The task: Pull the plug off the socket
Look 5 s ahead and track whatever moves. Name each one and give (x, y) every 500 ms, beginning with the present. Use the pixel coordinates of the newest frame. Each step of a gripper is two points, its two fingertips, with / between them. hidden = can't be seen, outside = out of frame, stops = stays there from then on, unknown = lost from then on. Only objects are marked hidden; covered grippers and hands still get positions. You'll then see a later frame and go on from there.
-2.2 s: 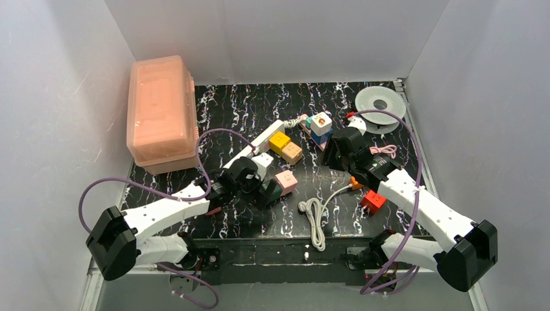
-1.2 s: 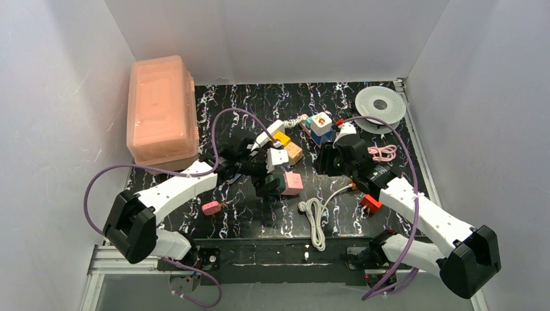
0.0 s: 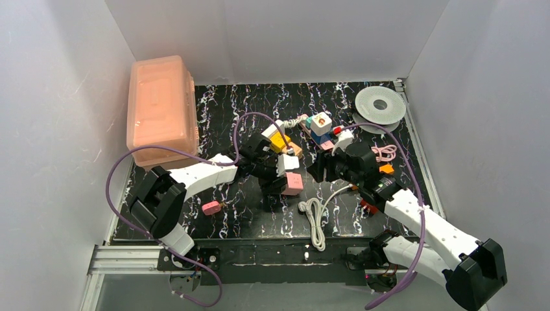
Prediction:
pink cube socket: (291, 183) (288, 187) (283, 191) (277, 190) (273, 190) (272, 188) (271, 188) (274, 188) (279, 186) (279, 186) (276, 190)
dark green cube socket: (273, 184) (269, 186) (263, 189) (257, 189) (253, 188) (251, 188) (249, 188) (251, 187) stops
robot's left gripper: (280, 177)/(281, 191) (276, 180)/(277, 194) (269, 181)/(267, 198) (266, 178)/(263, 196) (263, 180)/(260, 199) (263, 176)/(260, 195) (262, 177)/(259, 196) (265, 176)/(261, 195) (268, 175)/(263, 194) (265, 176)/(260, 195) (262, 177)/(256, 195)
robot's right gripper: (308, 168)/(321, 163) (303, 184)/(314, 173) (287, 196)/(292, 173) (279, 207)/(282, 181) (273, 205)/(276, 178) (267, 202)/(271, 175) (264, 198)/(267, 178) (272, 197)/(275, 177) (276, 197)/(280, 177) (275, 198)/(279, 178) (272, 201)/(276, 181)

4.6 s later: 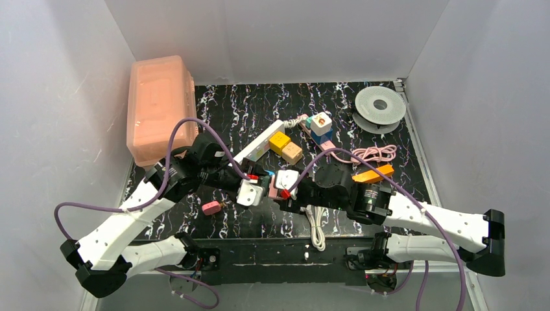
pink cube socket: (278, 186) (276, 191) (298, 201) hidden hidden (304, 188) (304, 189) (304, 190) (323, 192) (346, 203) (348, 203)
dark green cube socket: (253, 186) (253, 186) (242, 185) (241, 184) stops
blue plug adapter: (264, 176) hidden (248, 175) stops
robot's left gripper: (266, 175)/(260, 194) (262, 177)/(255, 195) (266, 178)/(260, 197) (248, 173)/(244, 191) (248, 173)/(244, 191) (246, 173)/(243, 192) stops
robot's right gripper: (275, 198)/(279, 178) (271, 201)/(275, 181) (284, 205)/(289, 185) (302, 210)/(308, 192) (309, 185)/(324, 177) (298, 194)/(314, 189) (277, 198)/(292, 191) (280, 214)/(295, 208) (294, 195)/(310, 192) (333, 202)/(350, 209) (334, 206)/(353, 216)

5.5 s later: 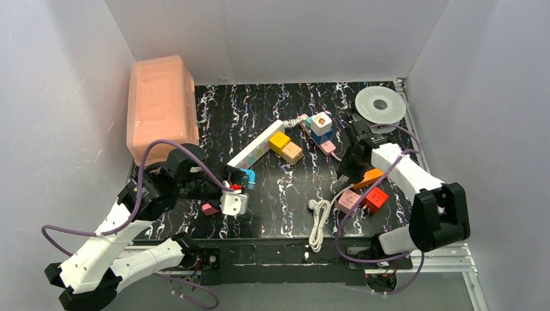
dark green cube socket: (239, 181) (241, 181) (243, 179) (248, 175) (251, 175) (250, 176) (249, 179) (254, 177) (260, 174) (270, 167) (277, 180)
blue plug adapter: (247, 176) (249, 174) (252, 171) (258, 164) (261, 165) (260, 165) (260, 167) (264, 163) (272, 158) (284, 149) (288, 159)
robot's left gripper: (245, 175)/(242, 195) (246, 175)/(243, 194) (253, 168)/(251, 189) (255, 169)/(252, 187) (258, 174)/(254, 187) (255, 178)/(252, 189) (255, 181)/(251, 190) (259, 180)/(257, 186) (257, 169)/(255, 184) (253, 146)/(263, 181) (263, 166)/(271, 196)
robot's right gripper: (339, 178)/(347, 182) (365, 181)/(370, 186) (323, 146)/(339, 150) (292, 154)/(305, 152) (265, 162)/(277, 157) (263, 160)/(274, 157) (260, 163)/(272, 161) (257, 165)/(261, 165) (269, 156)/(271, 156) (277, 152)/(279, 150) (284, 169)/(284, 165)

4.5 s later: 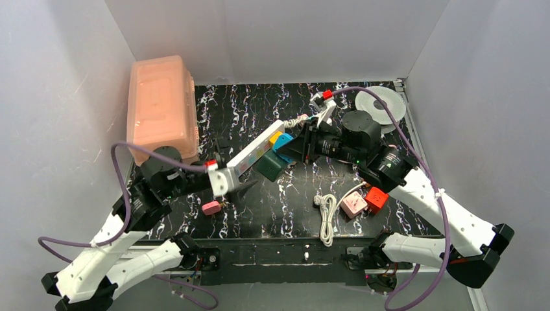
dark green cube socket: (271, 166) (277, 180) (276, 187) (272, 187) (271, 186) (271, 190) (265, 198) (252, 201) (251, 205) (251, 209) (251, 221)
blue plug adapter: (285, 149) (287, 160) (285, 169) (280, 169) (279, 168) (284, 165) (301, 154) (340, 137) (376, 167) (393, 181) (392, 186)
robot's left gripper: (251, 144)/(260, 180) (263, 166)/(271, 196) (277, 172)/(279, 201) (280, 184)/(278, 201) (278, 180)/(278, 198) (279, 181)/(279, 200) (273, 191)/(274, 207) (253, 195)/(257, 209) (247, 199)/(251, 212) (246, 197)/(252, 220) (256, 184)/(262, 210)
robot's right gripper: (277, 149)/(279, 148) (283, 166)/(284, 163) (276, 175)/(276, 171) (271, 175)/(271, 171) (271, 173)/(271, 169) (274, 173)/(274, 169) (284, 157)/(286, 153) (340, 135)/(343, 136) (378, 169)/(380, 173) (394, 183)/(395, 187) (393, 182)/(396, 194)

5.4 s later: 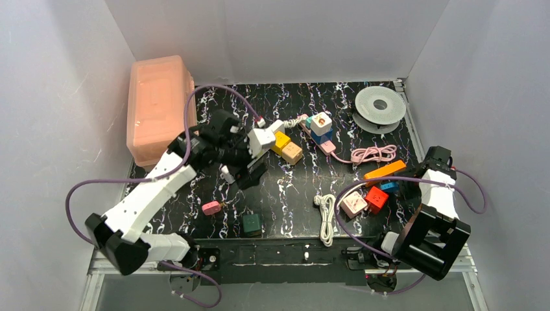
yellow cube socket: (279, 142) (279, 142) (279, 142) (279, 142) (278, 143) (278, 143) (278, 144) (278, 145) (280, 148) (284, 156) (283, 168)
tan cube socket: (292, 153) (292, 153) (292, 153) (292, 153) (291, 153) (291, 154) (290, 155) (290, 156) (290, 160) (294, 168) (293, 179)
robot's left gripper: (248, 159)/(259, 183) (233, 148)/(249, 165) (243, 148)/(257, 163) (244, 159)/(252, 165) (244, 158)/(249, 161) (244, 158)/(249, 161) (243, 153)/(248, 157) (242, 153)/(246, 157) (242, 154)/(246, 158) (238, 145)/(243, 149) (238, 143)/(242, 148)
robot's right gripper: (392, 182)/(396, 196) (381, 151)/(393, 165) (332, 139)/(353, 144) (288, 134)/(308, 129) (275, 139)/(292, 130) (271, 148)/(288, 138) (270, 149)/(286, 139) (270, 151)/(282, 143) (273, 153)/(285, 146) (279, 164)/(291, 157) (287, 173)/(300, 166)

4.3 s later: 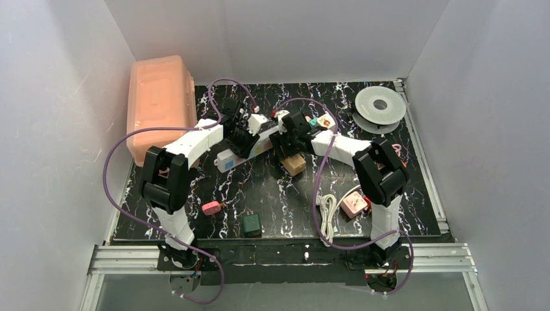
yellow cube socket: (284, 152) (283, 164) (282, 176) (280, 188) (278, 190) (277, 187) (275, 188) (276, 183) (267, 170) (260, 173) (257, 172)
tan cube socket: (294, 164) (293, 175) (292, 187) (291, 198) (290, 202) (289, 201) hidden (288, 194) (279, 182) (274, 183) (272, 182)
robot's left gripper: (242, 152)/(246, 156) (238, 144)/(243, 148) (236, 141)/(243, 149) (229, 135)/(245, 152) (229, 136)/(242, 157) (229, 143)/(242, 165) (237, 168)/(241, 196) (247, 162)/(248, 193) (244, 167)/(242, 191) (250, 175)/(246, 195) (262, 168)/(254, 189)
robot's right gripper: (277, 156)/(289, 150) (281, 166)/(293, 159) (285, 187)/(298, 180) (272, 192)/(284, 183) (273, 191)/(289, 178) (280, 207)/(296, 194) (283, 209)/(294, 199) (281, 200)/(292, 188) (275, 198)/(283, 185) (268, 197)/(275, 186) (266, 195)/(274, 184)

